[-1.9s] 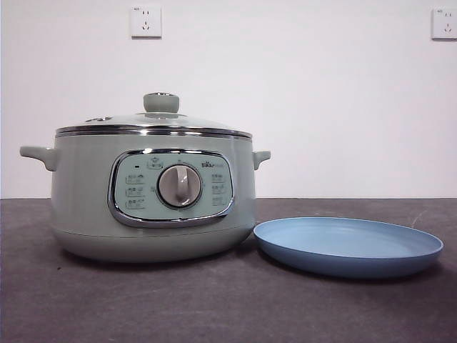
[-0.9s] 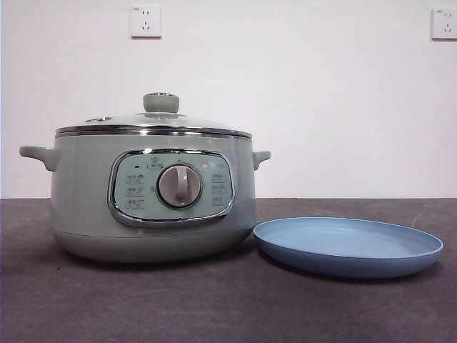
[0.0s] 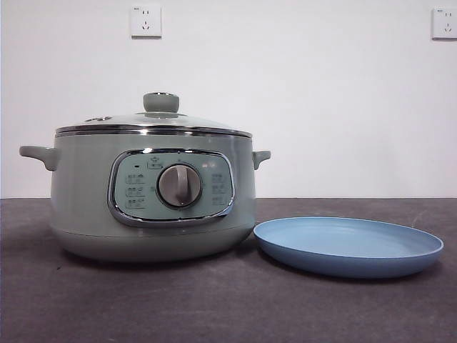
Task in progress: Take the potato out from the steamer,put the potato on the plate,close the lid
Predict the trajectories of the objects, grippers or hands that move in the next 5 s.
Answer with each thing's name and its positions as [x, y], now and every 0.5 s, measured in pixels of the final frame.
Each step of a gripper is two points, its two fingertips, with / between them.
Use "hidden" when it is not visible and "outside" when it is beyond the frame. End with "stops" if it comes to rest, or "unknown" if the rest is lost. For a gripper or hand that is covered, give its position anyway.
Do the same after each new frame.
glass lid with green knob: [154, 123] [154, 123] [154, 123] [154, 123] [154, 123] [154, 123] [153, 122] [158, 72] hidden hidden hidden
left gripper: outside outside outside [127, 34]/[174, 22] [138, 86]/[186, 73] [141, 115]/[185, 109] [144, 111]/[178, 109] [145, 56]/[179, 54] outside outside outside

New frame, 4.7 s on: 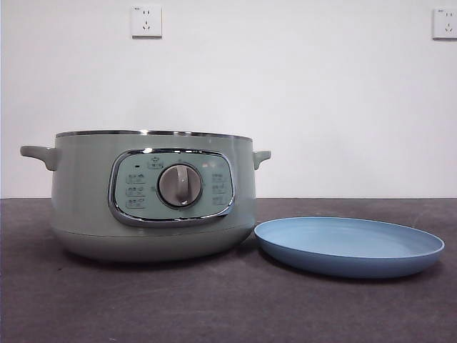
orange-brown potato: hidden hidden hidden hidden hidden hidden hidden [331, 0] [344, 95] [356, 196] [362, 233]
right gripper: outside outside [116, 79]/[177, 98] [121, 149]/[180, 158] [123, 162]/[176, 169] [129, 163]/[162, 166] outside outside [323, 151]/[358, 142] [327, 184]/[362, 177] [325, 217]/[373, 215]

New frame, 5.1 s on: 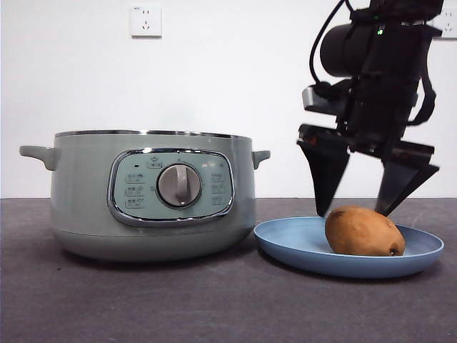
glass lid with green knob: hidden hidden hidden [150, 58] [142, 99] [148, 109] [154, 121] stops
left gripper: outside outside outside [141, 33]/[176, 33] [135, 80]/[168, 78] [140, 93]/[173, 91] [146, 111]/[180, 108] [146, 108]/[183, 104] [144, 39]/[186, 22] outside outside
right gripper: [321, 216]/[379, 217] [313, 82]/[377, 97] [357, 0]/[420, 1] outside outside outside outside outside outside outside outside

